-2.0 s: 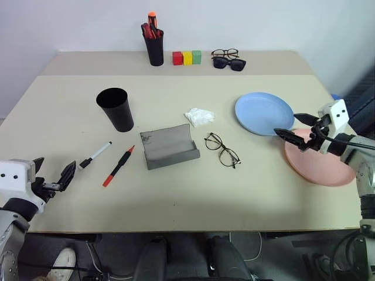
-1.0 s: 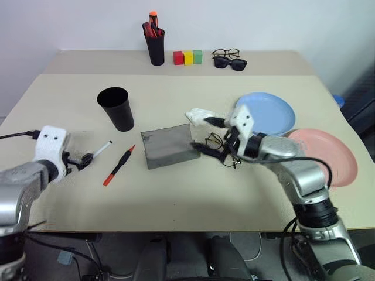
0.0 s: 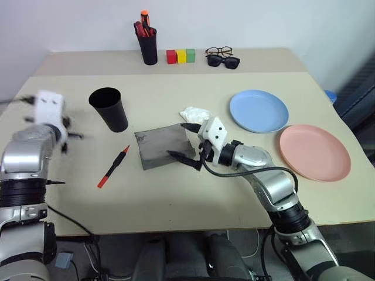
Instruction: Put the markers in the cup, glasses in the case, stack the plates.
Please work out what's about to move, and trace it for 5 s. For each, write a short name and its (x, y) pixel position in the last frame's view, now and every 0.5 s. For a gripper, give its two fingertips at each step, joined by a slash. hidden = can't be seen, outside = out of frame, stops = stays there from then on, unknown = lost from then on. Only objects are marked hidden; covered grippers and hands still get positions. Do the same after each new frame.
red and black marker: (114, 166) (115, 166) (114, 166) (112, 167) (112, 141) (110, 110) (112, 52) (99, 64) (119, 103) stops
left gripper: (69, 121)/(61, 119) (64, 83)/(53, 81) (87, 77)/(71, 73) (110, 70)/(88, 64) (111, 94)/(96, 89) (112, 91)/(102, 87) (118, 52)/(110, 50) (103, 65)/(96, 63) (120, 80)/(103, 79) (162, 136)/(146, 125) (178, 165)/(169, 150)
right gripper: (166, 151)/(180, 124) (168, 138)/(185, 114) (170, 130)/(189, 108) (172, 121)/(193, 101) (179, 137)/(195, 113) (181, 148)/(193, 121) (161, 138)/(175, 109) (149, 140)/(165, 111) (151, 141)/(166, 112) (198, 150)/(210, 123) (216, 156)/(227, 131)

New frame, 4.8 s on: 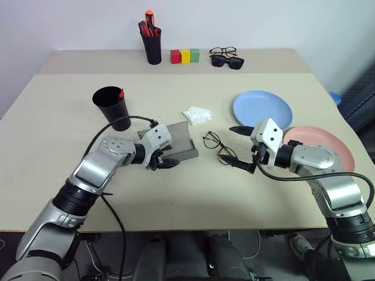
gray glasses case: (168, 145) (169, 147) (170, 149) (169, 149) (168, 149) (165, 150) (165, 150) (165, 151) (165, 151) (166, 151) (166, 154)
round thin-framed glasses: (220, 148) (221, 148) (221, 148) (222, 147) (213, 141) (163, 125) (160, 139) (164, 153) stops
left gripper: (179, 162)/(168, 147) (176, 169)/(171, 154) (172, 162)/(168, 147) (162, 151)/(153, 135) (146, 155)/(136, 141) (125, 152)/(112, 140) (117, 152)/(103, 140) (120, 148)/(105, 138) (140, 141)/(129, 133) (159, 133)/(152, 128) (171, 135)/(165, 131)
right gripper: (217, 155)/(229, 129) (213, 157)/(226, 134) (212, 156)/(226, 138) (218, 150)/(229, 140) (213, 140)/(217, 135) (164, 125)/(167, 122) (160, 138)/(163, 135) (167, 152)/(169, 144) (183, 154)/(187, 142) (199, 157)/(205, 140) (210, 153)/(217, 134)

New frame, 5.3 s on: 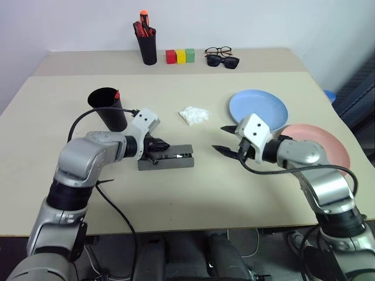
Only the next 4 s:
red and black marker: (117, 105) (120, 104) (120, 104) (126, 104) (120, 105) (118, 106) (116, 106) (118, 106) (120, 105)
blue plate: (259, 111) (262, 111) (263, 109) (293, 107) (325, 151) (318, 151) (316, 150) (318, 151) (321, 153)
crumpled white tissue: (195, 115) (198, 115) (198, 115) (202, 115) (197, 116) (196, 116) (194, 114) (227, 114) (277, 115)
left gripper: (170, 146)/(163, 141) (162, 143)/(158, 139) (162, 145)/(159, 140) (171, 141)/(169, 137) (173, 143)/(170, 139) (138, 142)/(134, 139) (136, 142)/(132, 139) (144, 142)/(140, 139) (156, 144)/(152, 140)
right gripper: (212, 146)/(220, 128) (226, 121)/(231, 114) (237, 122)/(240, 116) (269, 129)/(272, 121) (279, 154)/(286, 142) (188, 125)/(205, 110) (180, 123)/(189, 111) (221, 120)/(225, 115) (271, 122)/(278, 119)

